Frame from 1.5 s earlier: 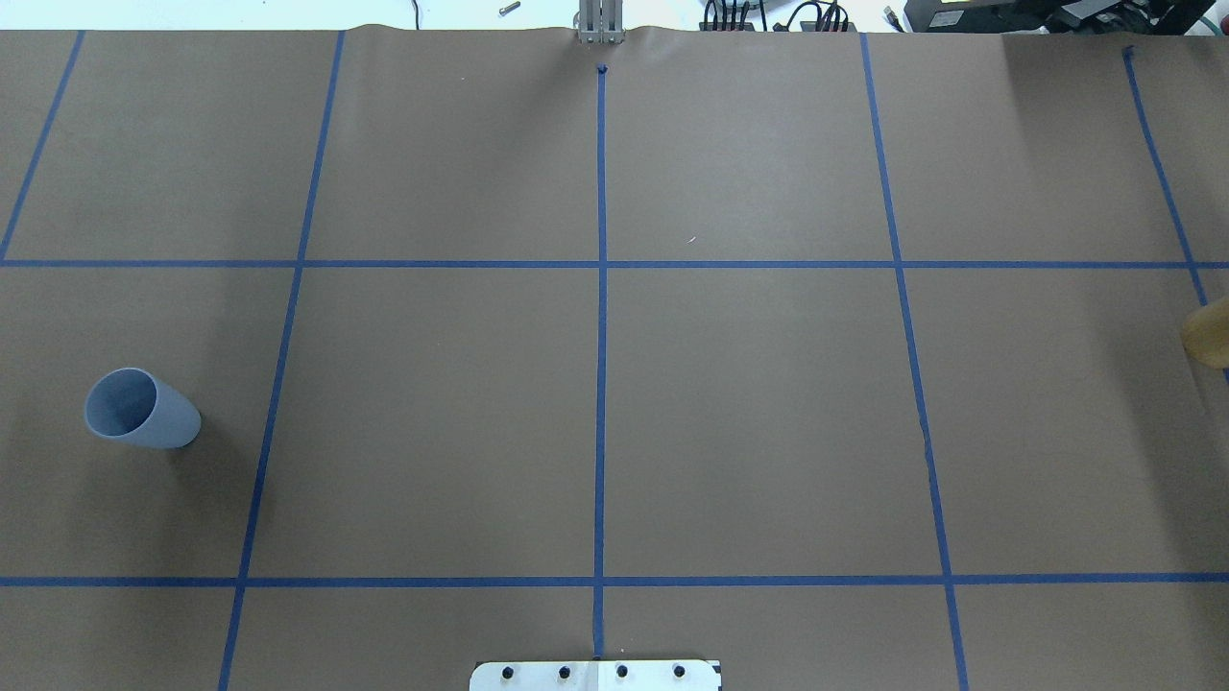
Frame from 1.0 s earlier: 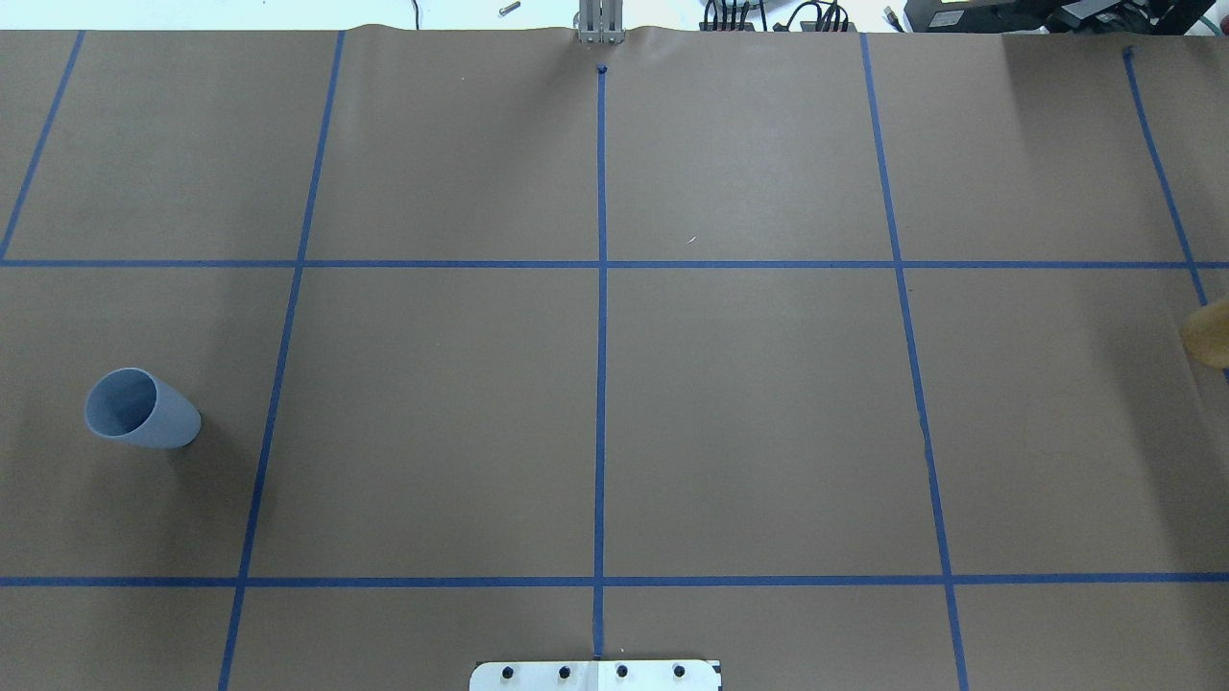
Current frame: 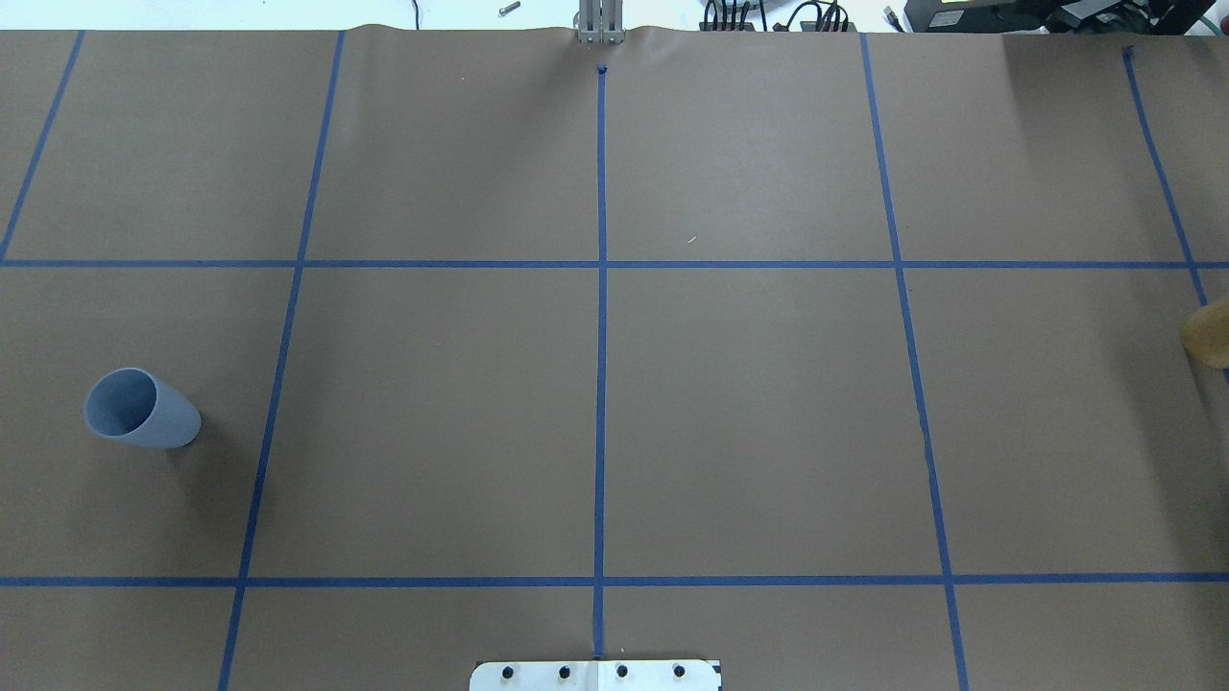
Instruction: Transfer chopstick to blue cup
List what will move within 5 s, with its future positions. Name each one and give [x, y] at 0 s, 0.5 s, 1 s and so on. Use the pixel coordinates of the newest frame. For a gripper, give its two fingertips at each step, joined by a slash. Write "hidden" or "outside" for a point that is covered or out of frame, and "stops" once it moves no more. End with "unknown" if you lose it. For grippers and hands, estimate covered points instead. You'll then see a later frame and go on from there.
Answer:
blue cup: [142, 409] [142, 409] [142, 409] [142, 409] [142, 409] [142, 409] [160, 403] [263, 359] [406, 325] [552, 360] [605, 376]
robot's left gripper: outside outside outside/[16, 274] [33, 344]/[101, 354] [55, 378]/[117, 392] [88, 389]/[125, 397] [130, 395]/[145, 399] [182, 370]/[185, 371] [401, 319]/[404, 319] [543, 367]/[547, 367] [578, 376]/[585, 375]
robot's right gripper: outside outside [1218, 268]/outside [1196, 272]/outside [1195, 272]/outside [1192, 274]/outside [1191, 274]/outside [1189, 274]/outside [1180, 272]/outside stops

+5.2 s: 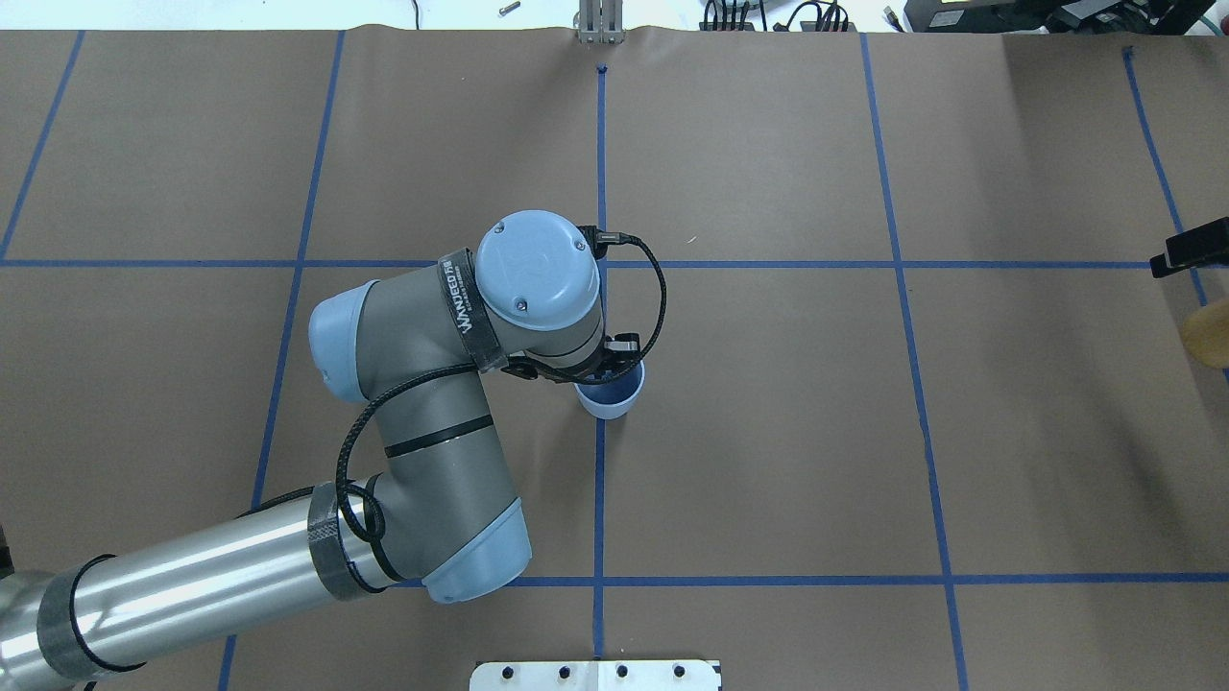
pink chopstick: hidden hidden hidden hidden hidden hidden hidden hidden hidden [866, 180] [745, 249]
robot's left gripper: [566, 370]/[596, 368] [473, 300]/[555, 292] [178, 204]/[254, 224] [12, 205]/[81, 238] [2, 209]/[70, 242] [2, 209]/[71, 242] [3, 209]/[72, 242] [2, 209]/[71, 241] outside outside outside
robot's right gripper: [1172, 267]/outside [1211, 232]/outside outside outside outside outside outside outside outside [1055, 33]/[1063, 38] [793, 168]/[801, 173]

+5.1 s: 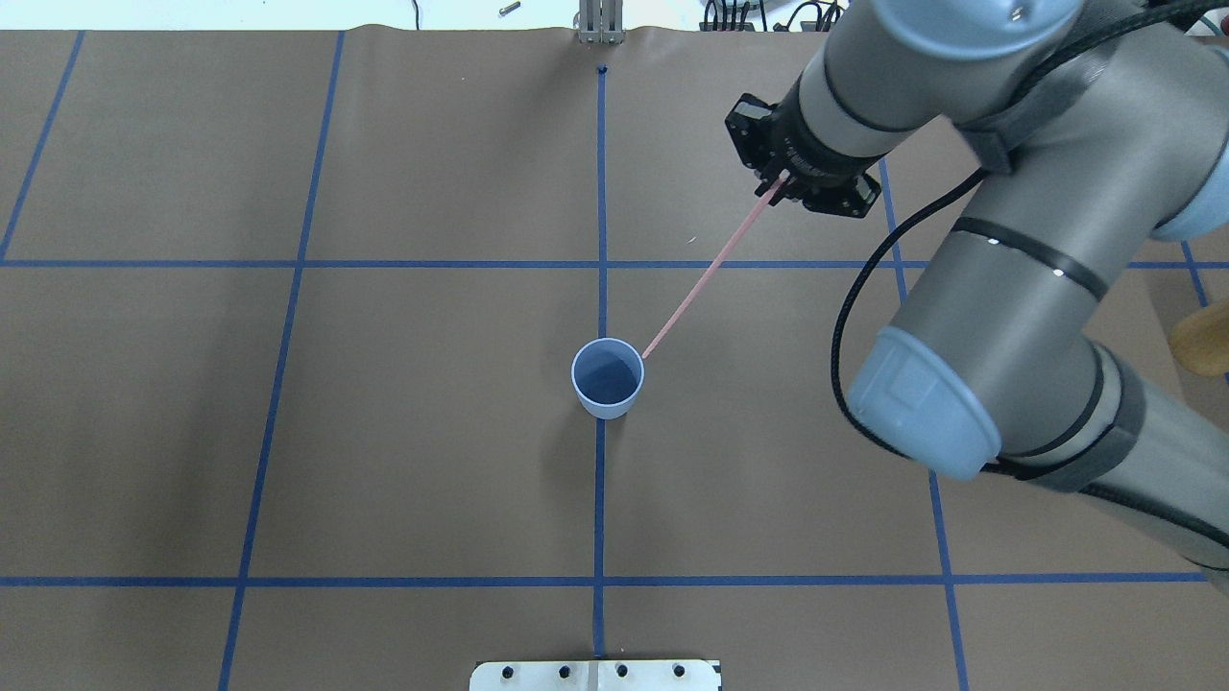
pink chopstick: [714, 267] [651, 320] [630, 349] stops
robot's right gripper: [771, 185]/[779, 190] [701, 240]/[708, 245] [675, 284]/[684, 289] [664, 223]/[731, 254] [820, 79]/[916, 98] [1103, 83]/[1193, 77] outside outside stops

